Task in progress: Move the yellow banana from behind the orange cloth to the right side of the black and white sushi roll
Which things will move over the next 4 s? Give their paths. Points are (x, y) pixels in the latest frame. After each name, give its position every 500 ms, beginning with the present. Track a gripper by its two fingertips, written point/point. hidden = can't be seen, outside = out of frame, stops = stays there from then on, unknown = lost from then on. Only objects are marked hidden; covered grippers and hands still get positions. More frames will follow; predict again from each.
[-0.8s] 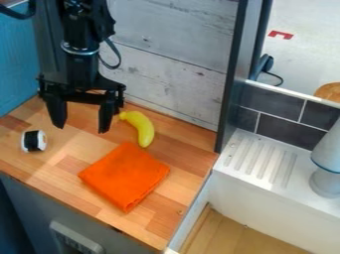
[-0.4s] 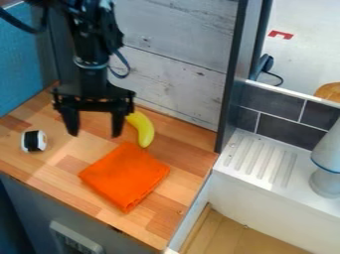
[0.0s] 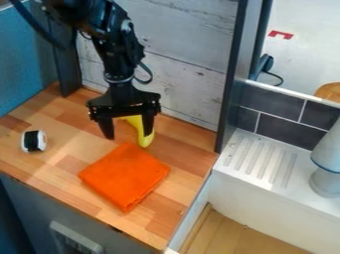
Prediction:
yellow banana: (141, 126) (141, 126) (142, 127) (144, 129) (126, 99) (91, 83) (74, 100) (71, 114) (71, 122)
black robot gripper: (110, 139)/(147, 135) (122, 132)/(155, 129) (131, 130)/(159, 128) (135, 137)/(158, 134) (118, 109)/(141, 103) (81, 93)/(106, 86) (65, 110)/(88, 104) (62, 124)/(84, 117) (62, 129)/(87, 122)

